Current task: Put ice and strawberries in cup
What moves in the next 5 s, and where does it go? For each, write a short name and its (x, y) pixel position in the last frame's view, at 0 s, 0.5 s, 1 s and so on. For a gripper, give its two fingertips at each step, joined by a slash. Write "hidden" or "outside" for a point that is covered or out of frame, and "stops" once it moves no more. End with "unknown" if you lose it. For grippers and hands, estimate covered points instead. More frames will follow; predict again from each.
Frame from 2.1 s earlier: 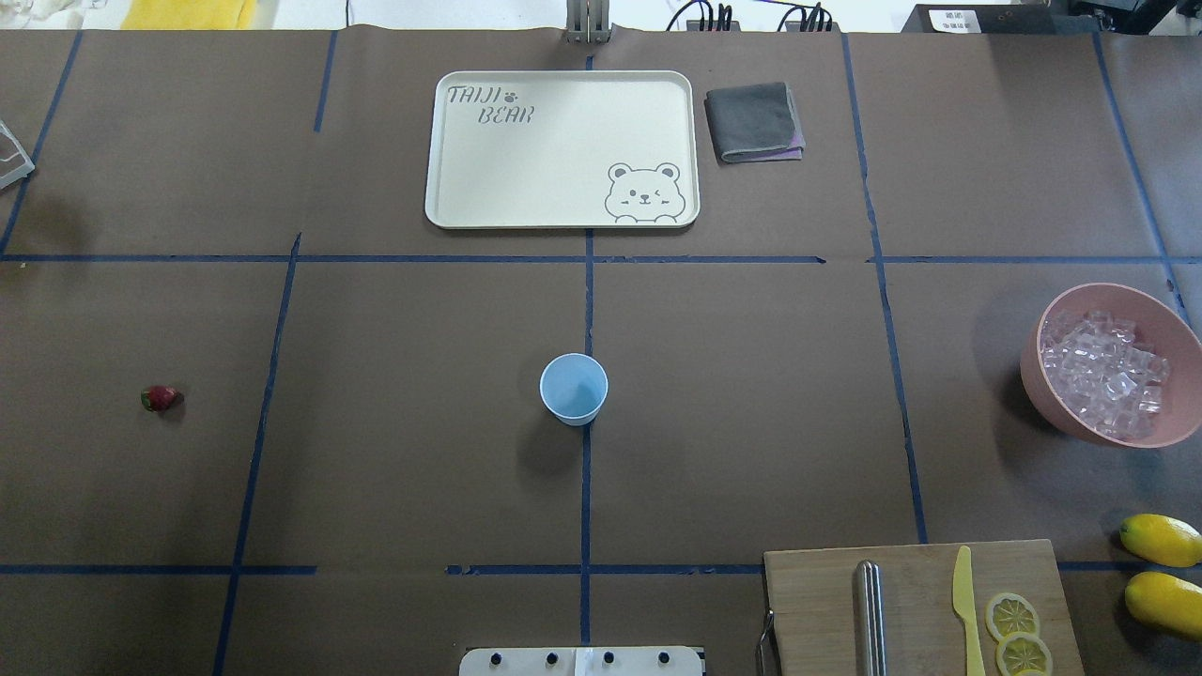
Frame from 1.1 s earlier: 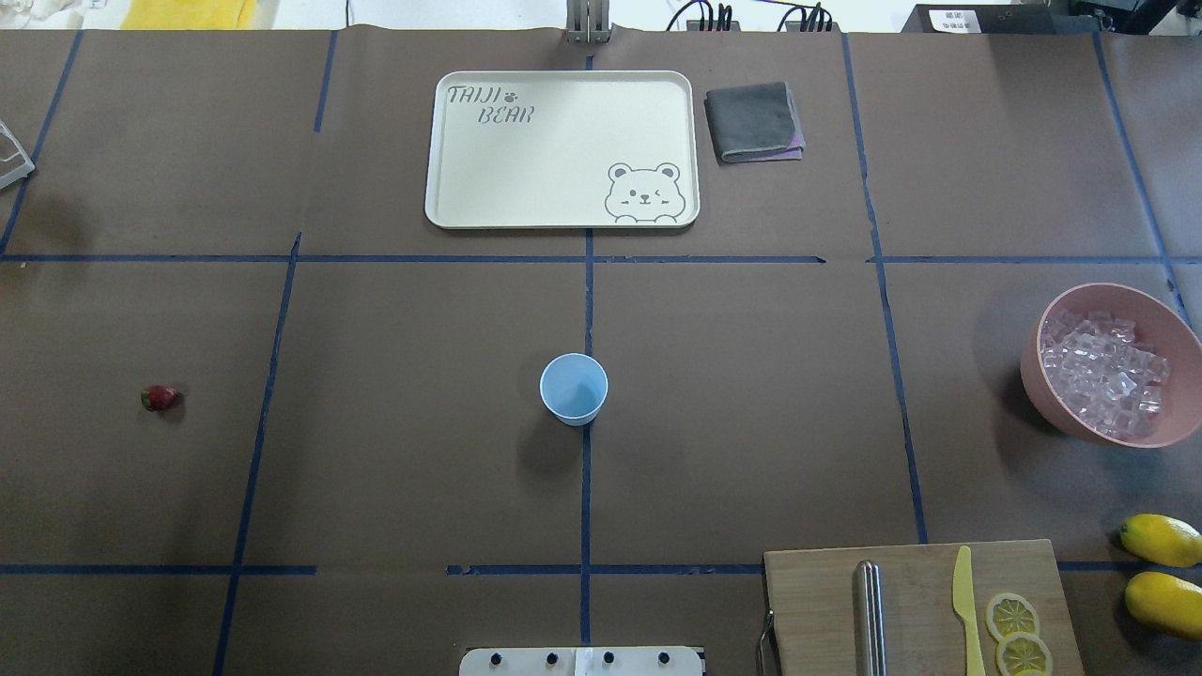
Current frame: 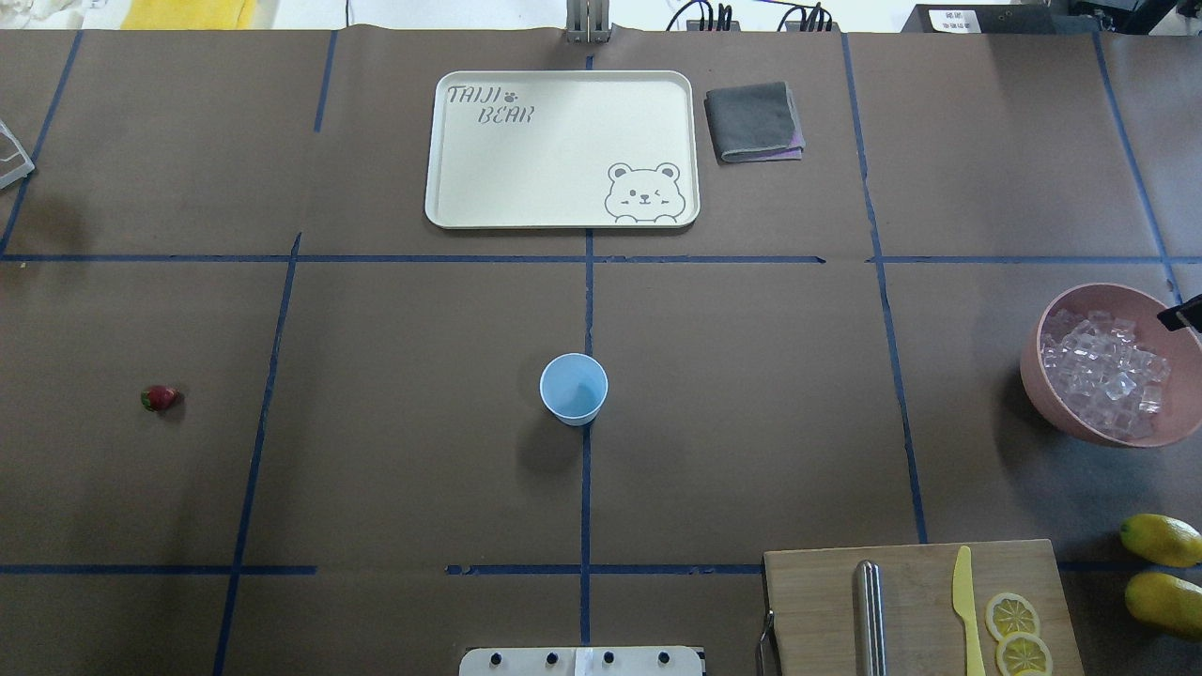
clear ice cube: (1082, 361) (1082, 361) (1082, 361) (1082, 361) (1082, 361) (1086, 353) (1094, 339) (1066, 274) hidden hidden hidden
robot's right gripper: (1167, 321)/outside (1109, 345)/(1158, 297) (1084, 356)/(1128, 308) (1072, 353)/(1112, 309) (1075, 358)/(1111, 320) (1076, 361)/(1103, 331) (1091, 341)/(1101, 330) (1083, 277)/(1098, 271) (944, 243)/(961, 241) (746, 285)/(765, 284) (611, 349)/(630, 349)

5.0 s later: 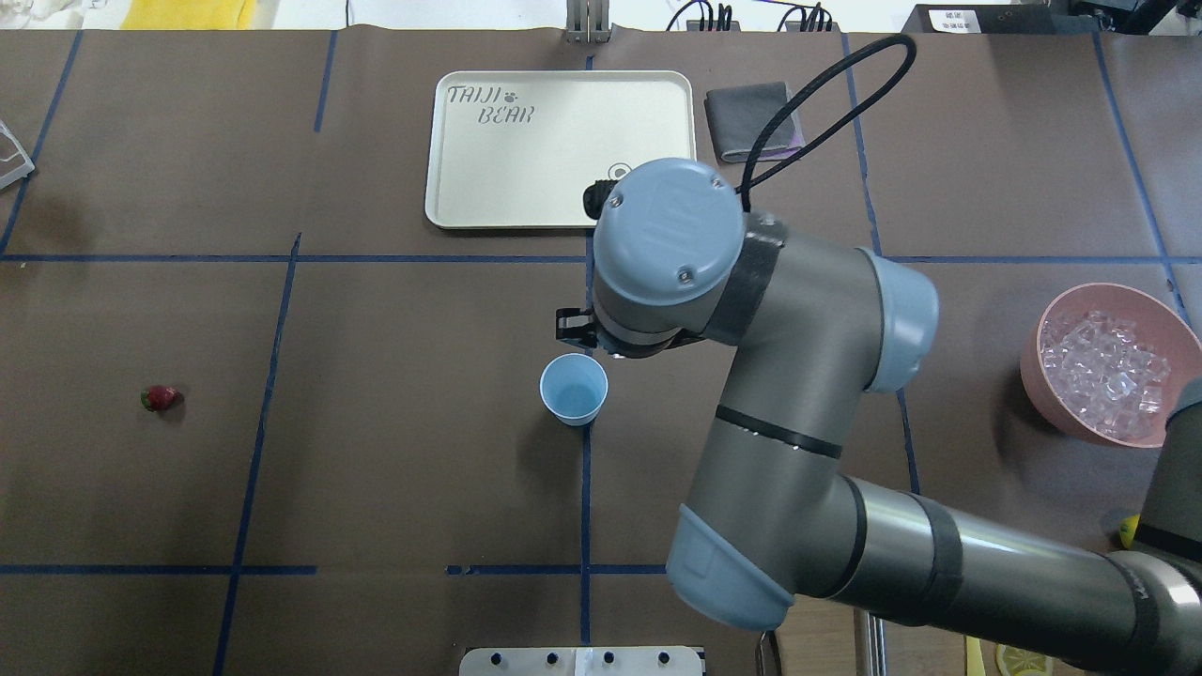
robot's right gripper: (611, 348)/(631, 348) (567, 381)/(586, 381) (541, 380)/(591, 378) (623, 327)/(702, 316) (846, 274)/(920, 250) (1015, 297)/(1084, 274) (1089, 328)/(1159, 310) (1108, 332)/(1178, 323) (1116, 336)/(1181, 330) (1116, 358)/(1174, 353) (1105, 371)/(1156, 366)

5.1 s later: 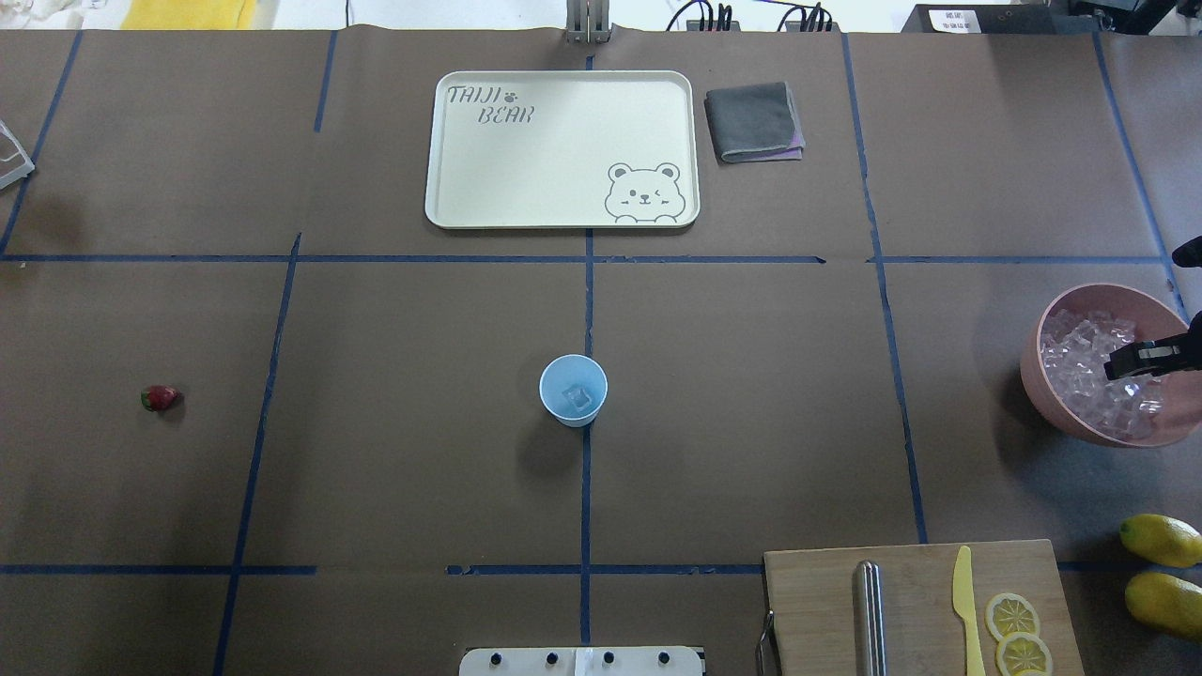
clear ice cube: (1117, 370) (1119, 367) (1125, 348) (1093, 292) (937, 277) (821, 269) hidden hidden hidden hidden (569, 391)
robot's right gripper: (1106, 372)/(1155, 367) (1120, 371)/(1138, 369) (1128, 342)/(1147, 341) (1090, 295)/(1109, 293) (950, 277)/(969, 273) (773, 302)/(794, 299) (627, 361)/(648, 359) (575, 397)/(596, 395) (559, 411)/(601, 406) (558, 382)/(637, 373) (704, 317)/(782, 297)

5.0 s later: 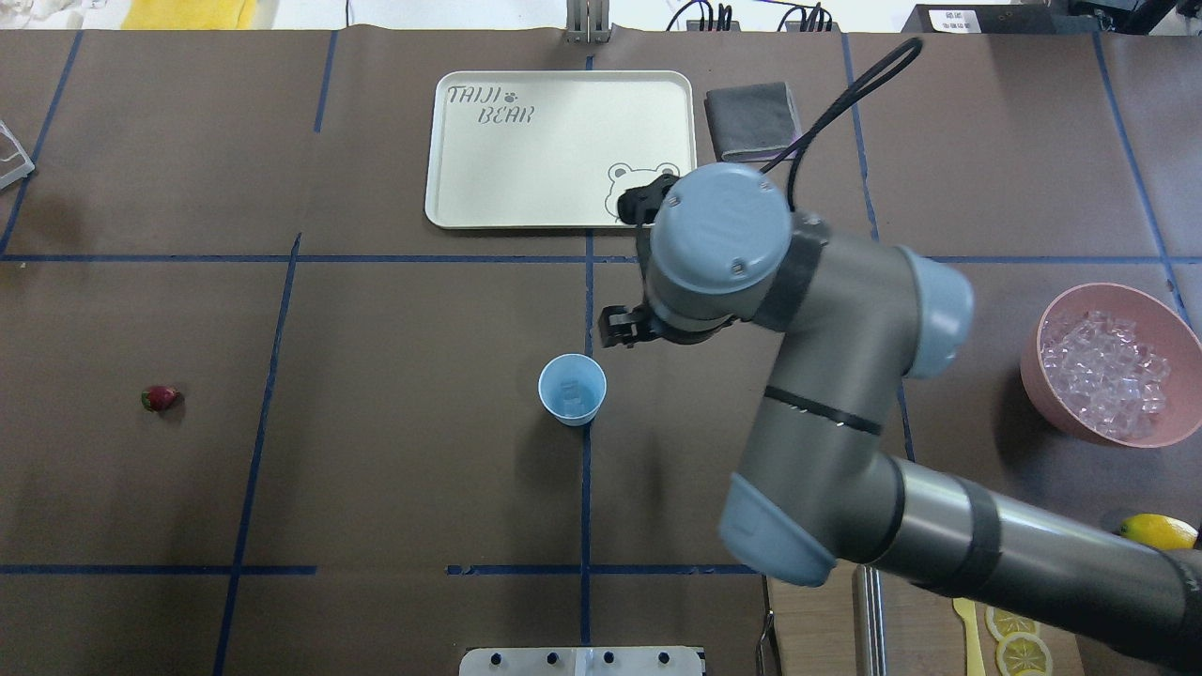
clear ice cube: (1112, 391) (1112, 391) (1112, 391) (1112, 391) (1112, 391) (1112, 391) (1112, 391) (1112, 391) (1090, 358) (1028, 297) (828, 253)
robot's right gripper: (703, 317)/(780, 298) (910, 281)/(983, 251) (1060, 314)/(1127, 284) (1099, 344)/(1165, 324) (1088, 357)/(1145, 343) (1092, 388)/(1142, 374) (1101, 394)/(1146, 381) (1111, 393)/(1134, 387) (1113, 370)/(1134, 365) (1020, 288)/(1042, 283) (812, 273)/(837, 268)

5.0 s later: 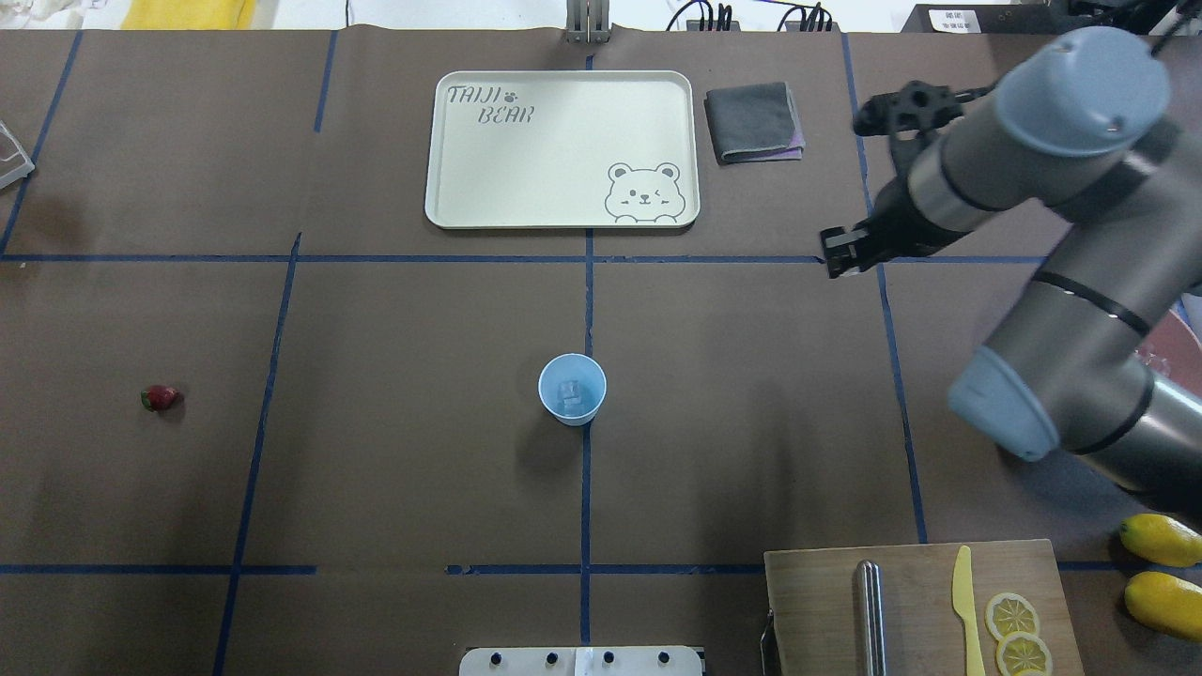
clear ice cube: (828, 253) hidden hidden hidden (560, 394) stops
robot's left gripper: outside outside outside outside outside outside outside outside outside outside/(43, 263) (83, 349)/(158, 352)
robot's right gripper: (814, 273)/(838, 268) (617, 320)/(643, 318) (559, 373)/(584, 371) (546, 382)/(588, 377) (558, 327)/(637, 318) (778, 189)/(851, 169) (1092, 167)/(1153, 139) outside outside outside outside

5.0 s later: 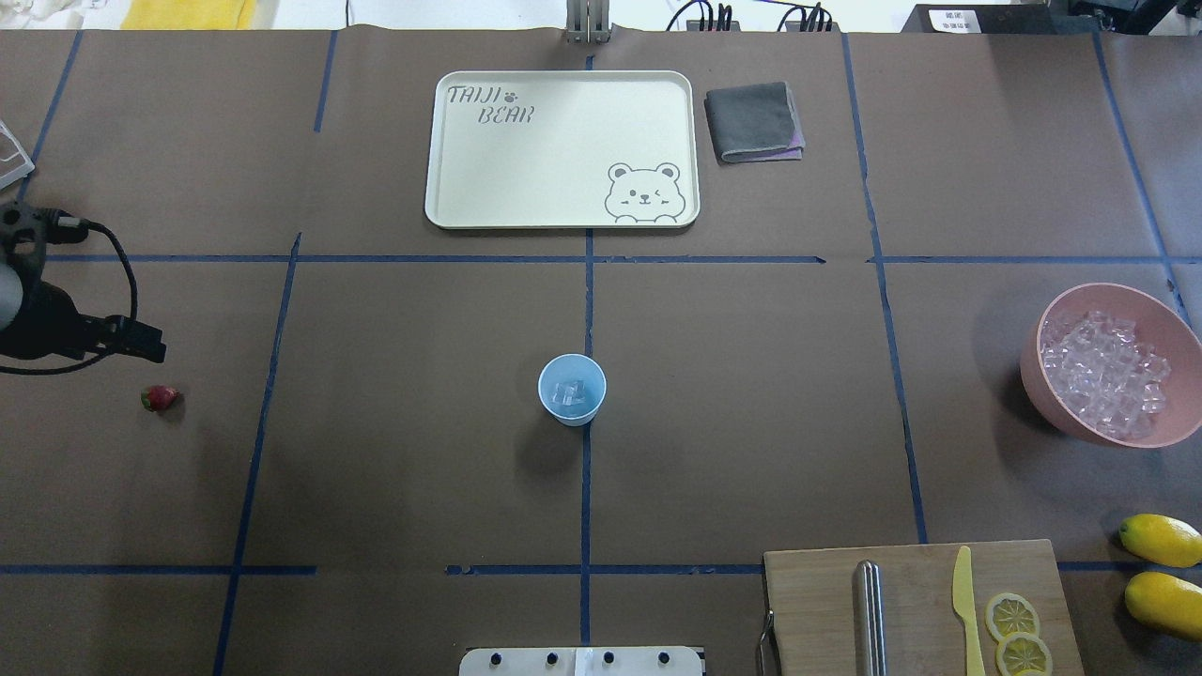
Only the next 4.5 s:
red strawberry: (162, 398) (162, 398) (162, 398) (162, 398) (165, 399) (194, 389) (253, 361) (372, 354) (515, 362) (559, 370)
robot's left gripper: (83, 348)/(157, 352) (113, 378)/(182, 382) (115, 388)/(182, 392) (142, 395)/(171, 397) (157, 398)/(180, 399) (177, 392)/(202, 393) (252, 351)/(279, 352) (362, 354)/(391, 353) (501, 361)/(529, 359) (551, 374)/(579, 371)

